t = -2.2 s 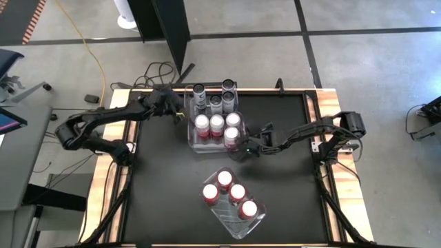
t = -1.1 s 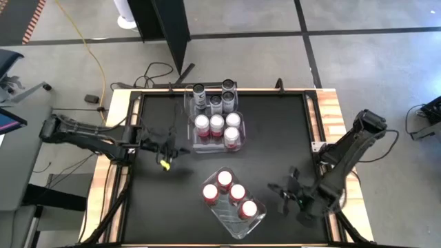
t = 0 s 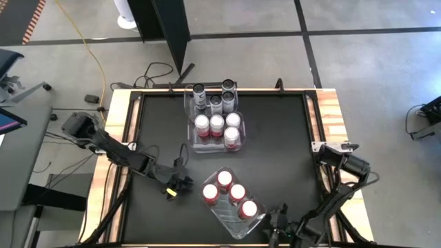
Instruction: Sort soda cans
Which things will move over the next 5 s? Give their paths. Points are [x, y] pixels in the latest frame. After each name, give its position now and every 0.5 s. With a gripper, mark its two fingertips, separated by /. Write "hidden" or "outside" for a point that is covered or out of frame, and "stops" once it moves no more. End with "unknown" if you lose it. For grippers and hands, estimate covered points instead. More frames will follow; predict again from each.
clear plastic tray: [233, 204] [232, 204] [229, 200] [227, 198] [225, 194] [224, 189] [221, 183] [219, 177] [219, 174] stops
red soda can: [210, 194] [210, 194] [206, 192] [204, 193] [203, 192] [202, 191] [201, 188] [200, 185] [199, 182] stops
red soda can: [225, 182] [224, 181] [220, 178] [216, 178] [212, 176] [209, 174] [205, 170] [202, 168] [201, 164] stops
red soda can: [237, 194] [237, 194] [233, 190] [230, 188] [228, 185] [225, 180] [222, 173] [219, 168] [218, 166] stops
red soda can: [248, 210] [248, 210] [245, 205] [243, 201] [242, 196] [241, 188] [238, 178] [236, 171] [235, 169] stops
robot's left gripper: [192, 183]/[191, 188] [198, 191]/[195, 198] [199, 192]/[195, 202] [197, 195]/[193, 205] [196, 197]/[192, 207] [195, 197]/[192, 207] [196, 195]/[193, 205] [197, 191]/[195, 201] [197, 190]/[196, 199] [195, 193]/[193, 203] [193, 195]/[191, 206]
robot's right gripper: [256, 228]/[260, 215] [253, 227]/[257, 214] [248, 220]/[254, 207] [244, 210]/[251, 197] [243, 203]/[250, 191] [243, 197]/[251, 185] [243, 186]/[252, 176] [242, 177]/[252, 168] [243, 179]/[252, 169] [246, 192]/[257, 180] [243, 199]/[253, 185]

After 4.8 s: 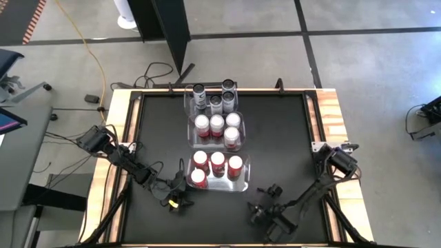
robot's left gripper: [194, 194]/[192, 205] [192, 196]/[191, 207] [193, 197]/[191, 208] [195, 191]/[194, 202] [188, 191]/[188, 202] [180, 168]/[181, 174] [178, 167]/[178, 167] [174, 157]/[174, 157] [174, 152]/[174, 152] [178, 156]/[178, 156] [181, 146]/[181, 146]
robot's right gripper: [246, 202]/[256, 188] [234, 193]/[244, 179] [231, 183]/[242, 171] [233, 188]/[244, 176] [246, 194]/[255, 183] [258, 169]/[258, 168] [262, 153]/[262, 153] [276, 161]/[276, 161] [271, 139]/[271, 139] [266, 158]/[266, 158] [251, 155]/[251, 155]

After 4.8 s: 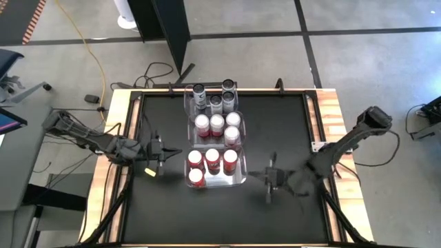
robot's left gripper: [182, 152]/[182, 152] [174, 146]/[174, 146] stops
robot's right gripper: [248, 173]/[248, 173] [267, 149]/[267, 149] [271, 146]/[271, 146] [275, 146]/[275, 146] stops

